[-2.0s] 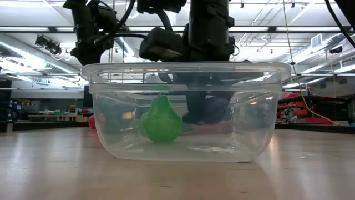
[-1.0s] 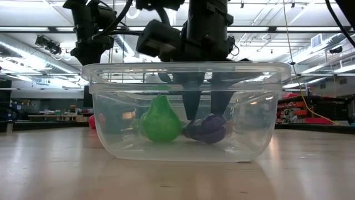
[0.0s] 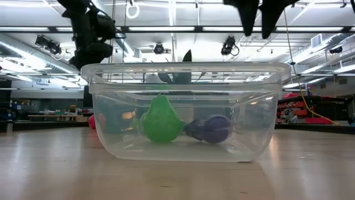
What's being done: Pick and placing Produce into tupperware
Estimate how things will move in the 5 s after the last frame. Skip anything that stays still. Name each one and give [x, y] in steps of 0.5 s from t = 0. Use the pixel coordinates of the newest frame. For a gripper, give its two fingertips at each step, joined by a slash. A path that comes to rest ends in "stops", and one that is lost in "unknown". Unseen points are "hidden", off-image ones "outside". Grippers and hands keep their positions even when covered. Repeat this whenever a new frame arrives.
robot's left gripper: [91, 83]/[96, 82] [95, 93]/[108, 90] [88, 110]/[109, 108] [88, 118]/[108, 117] [87, 118]/[107, 117] [89, 119]/[109, 116] [90, 124]/[110, 122] [93, 124]/[110, 122] [93, 126]/[108, 124] [96, 126]/[110, 125] [97, 126]/[110, 125]
robot's right gripper: [250, 36]/[263, 38] [243, 23]/[258, 28] [241, 23]/[256, 29] [240, 23]/[256, 29] [238, 23]/[254, 29] stops

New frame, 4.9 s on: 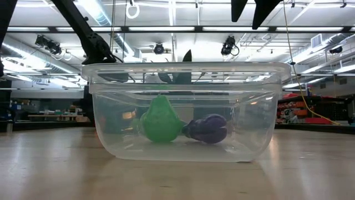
red toy tomato: [98, 121] [99, 113] [106, 83] [109, 64] [118, 42] [128, 23] [151, 31] [168, 38] [189, 39] [186, 60] [184, 81]
robot's left gripper: [97, 126]/[110, 125] [99, 118]/[112, 116] [107, 90]/[118, 83] [108, 71]/[117, 59] [114, 54]/[124, 35] [123, 39]/[135, 11] [147, 54]/[158, 14] [165, 64]/[175, 19] [193, 55]/[203, 15] [201, 59]/[206, 25] [182, 102]/[182, 82]
robot's right gripper: [236, 22]/[253, 29] [236, 22]/[253, 29] [236, 22]/[253, 29] [236, 22]/[253, 29] [251, 10]/[265, 20] outside outside outside outside outside outside

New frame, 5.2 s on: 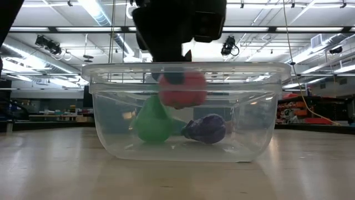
red toy tomato: [183, 89] [183, 92] [181, 100] [179, 109] [179, 120] [180, 123] stops
green toy pear: [154, 121] [154, 121] [152, 121] [150, 121] [146, 121] stops
robot's left gripper: [180, 107]/[178, 88] [181, 113]/[180, 99] [180, 114]/[178, 100] [176, 124]/[173, 114] [177, 124]/[176, 114] [176, 124]/[176, 111] [188, 72]/[190, 44] [162, 72]/[169, 66] [163, 80]/[179, 75] [140, 116]/[155, 120] [143, 122]/[158, 125]

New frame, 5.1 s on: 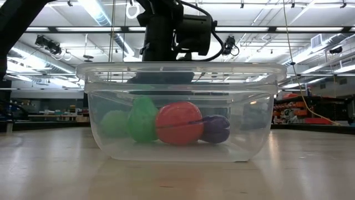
round green toy cabbage: [116, 124] [113, 124] [106, 124] [107, 124] [109, 124] [107, 124] [106, 124] [109, 124] [113, 124] stops
robot's left gripper: [144, 122]/[158, 124] [146, 99]/[160, 95] [128, 73]/[141, 62] [95, 59]/[97, 55] [74, 78]/[75, 69] [90, 92]/[107, 83] [95, 110]/[113, 101] [99, 119]/[116, 111] [103, 129]/[119, 123] [111, 129]/[123, 123] [115, 129]/[122, 123]

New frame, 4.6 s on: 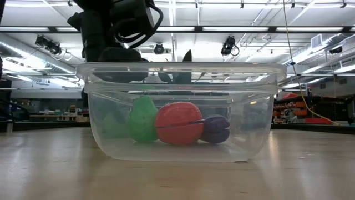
round green toy cabbage: [116, 124] [116, 124] [115, 123] [117, 116] [119, 105] [137, 54] [150, 32] [139, 92] [134, 124] stops
robot's left gripper: [112, 129]/[123, 123] [116, 128]/[122, 123] [120, 127]/[124, 123] [120, 126]/[123, 123] [121, 115]/[125, 110] [127, 75]/[129, 63] [138, 24]/[136, 3] [145, 47]/[145, 29] [146, 45]/[145, 28] [146, 42]/[145, 32] outside

